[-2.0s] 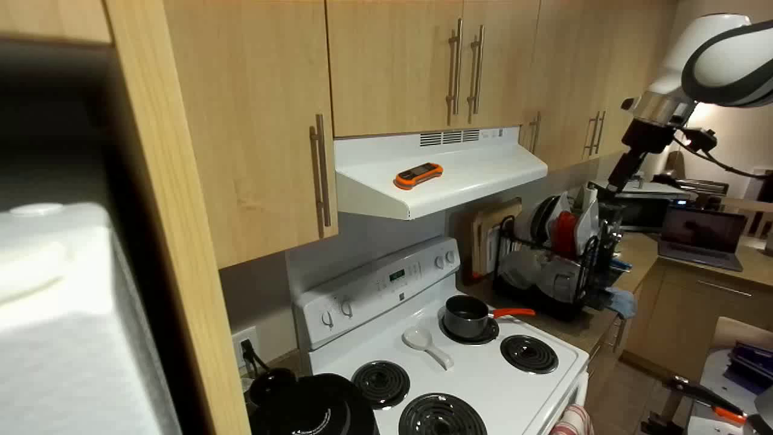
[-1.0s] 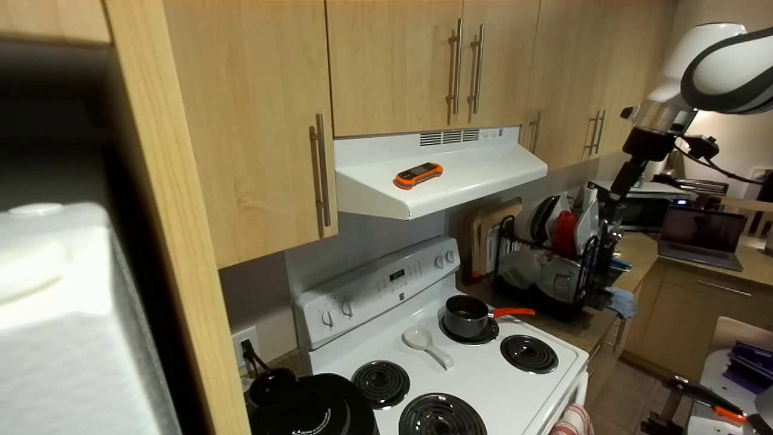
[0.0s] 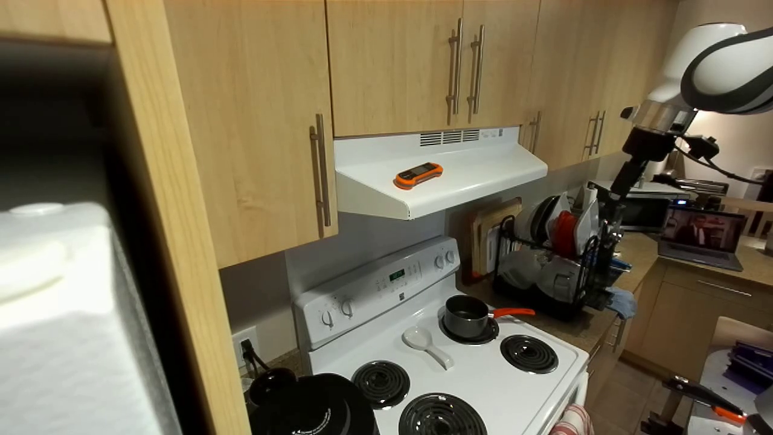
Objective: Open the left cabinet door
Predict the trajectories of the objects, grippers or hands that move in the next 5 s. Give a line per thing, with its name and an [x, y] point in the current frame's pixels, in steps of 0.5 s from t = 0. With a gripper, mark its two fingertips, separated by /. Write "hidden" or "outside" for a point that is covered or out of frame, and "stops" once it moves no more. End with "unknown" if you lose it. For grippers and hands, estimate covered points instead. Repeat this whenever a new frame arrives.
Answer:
gripper: [618, 201]/[610, 209] [605, 184]/[596, 190] [580, 172]/[572, 179] [562, 161]/[553, 168] [546, 149]/[535, 156] [533, 140]/[522, 146] [526, 135]/[514, 140] [518, 129]/[505, 133] stops

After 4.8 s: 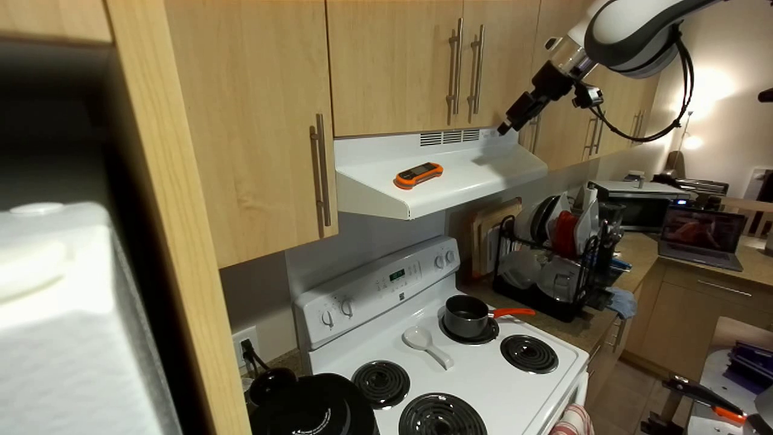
gripper: [514, 130]/[501, 133] [514, 129]/[501, 133] [513, 129]/[500, 133] [500, 117]/[487, 121] [482, 115]/[468, 119] [463, 111]/[449, 115] [454, 106]/[442, 109] [450, 110]/[445, 111] stops

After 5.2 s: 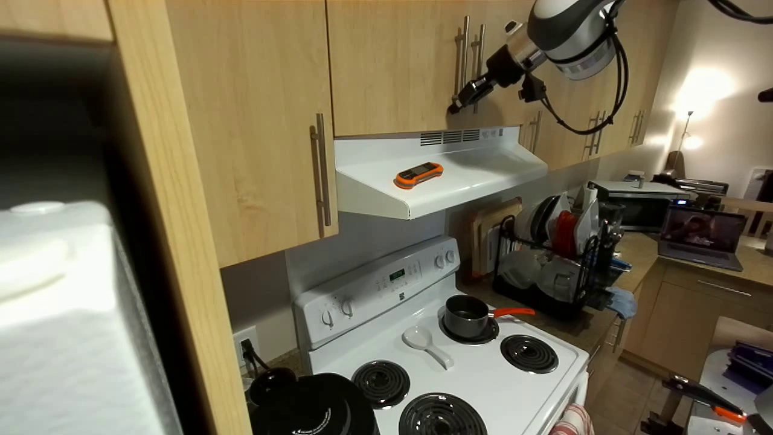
wooden cabinet door with metal handle: [396, 64] [400, 64] [404, 64] [409, 64] [414, 65] [417, 65] [421, 65] [424, 65] [428, 65] stops
gripper: [453, 112]/[451, 112] [459, 112]/[457, 112] [466, 112]/[464, 113] [474, 113]/[473, 114] [479, 113]/[478, 113] [483, 113]/[482, 113] [489, 113]/[488, 113] [495, 113]/[494, 113] [499, 112]/[498, 113] [499, 112]/[498, 113] [506, 114]/[504, 114]

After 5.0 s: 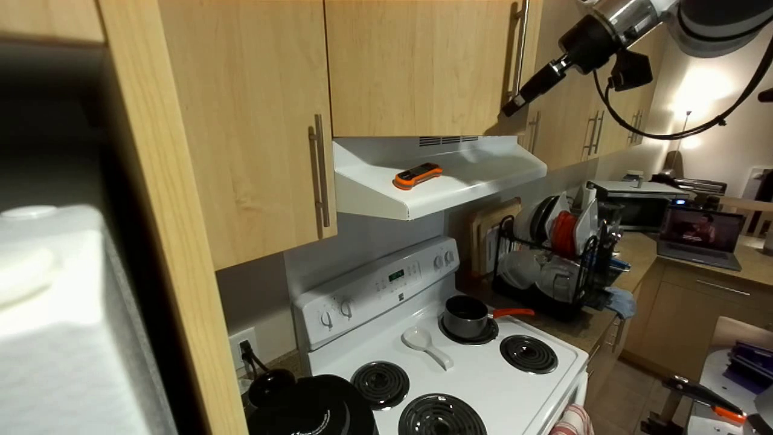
wooden cabinet door with metal handle: [431, 65] [431, 65] [432, 65] [432, 65] [433, 65] [434, 65] [435, 65] [436, 65] [434, 65] [426, 65] [412, 65]
gripper: [506, 114]/[504, 114] [508, 114]/[508, 114] [507, 114]/[509, 114] [507, 114]/[510, 114] [510, 114]/[513, 116] [512, 114]/[516, 117] [514, 114]/[520, 119] [516, 115]/[523, 121] [516, 115]/[524, 122] [511, 115]/[517, 118] [530, 135]/[525, 136]

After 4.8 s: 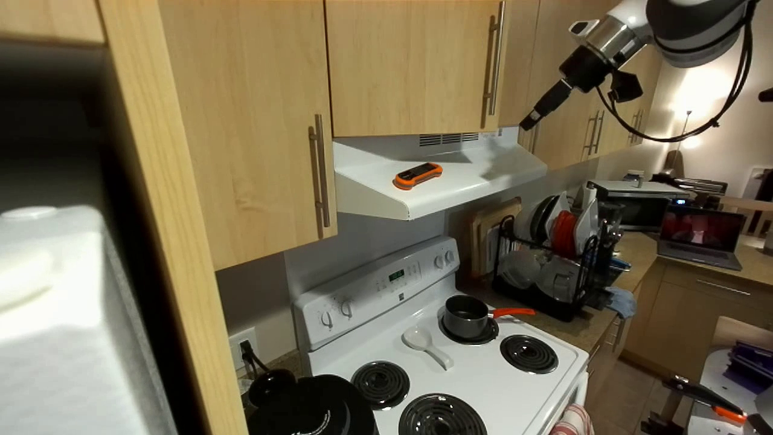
wooden cabinet door with metal handle: [417, 65] [406, 65] [396, 64] stops
gripper: [527, 127]/[523, 129] [529, 144]/[528, 142] [536, 150]/[535, 148] [536, 150]/[535, 148] [536, 150]/[535, 148] [536, 149]/[535, 146] [524, 137]/[524, 136] [497, 131]/[500, 134] [469, 123]/[470, 127] [460, 114]/[461, 118] [462, 98]/[461, 102]

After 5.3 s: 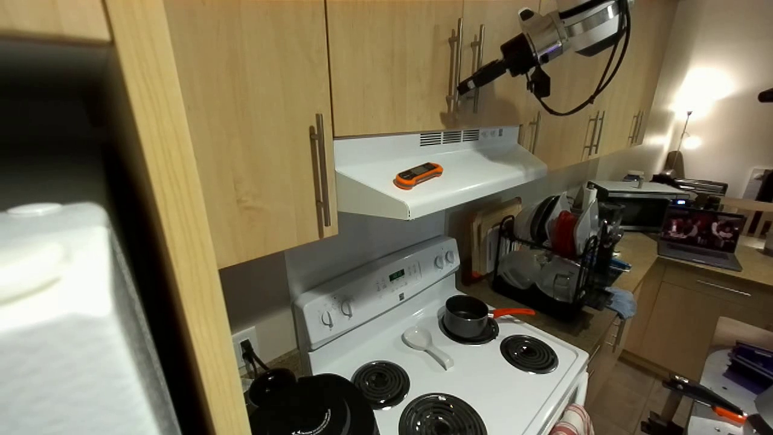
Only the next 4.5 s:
wooden cabinet door with metal handle: [393, 64] [393, 64] [395, 64] [398, 64] [404, 64] [411, 64] [415, 65] [418, 65] stops
gripper: [460, 89]/[458, 92] [452, 87]/[450, 86] [452, 91]/[454, 85] [453, 92]/[458, 86] [464, 92]/[470, 86] [476, 91]/[483, 87] [482, 91]/[488, 87] [486, 91]/[493, 88] [491, 91]/[497, 88] [494, 91]/[501, 88]

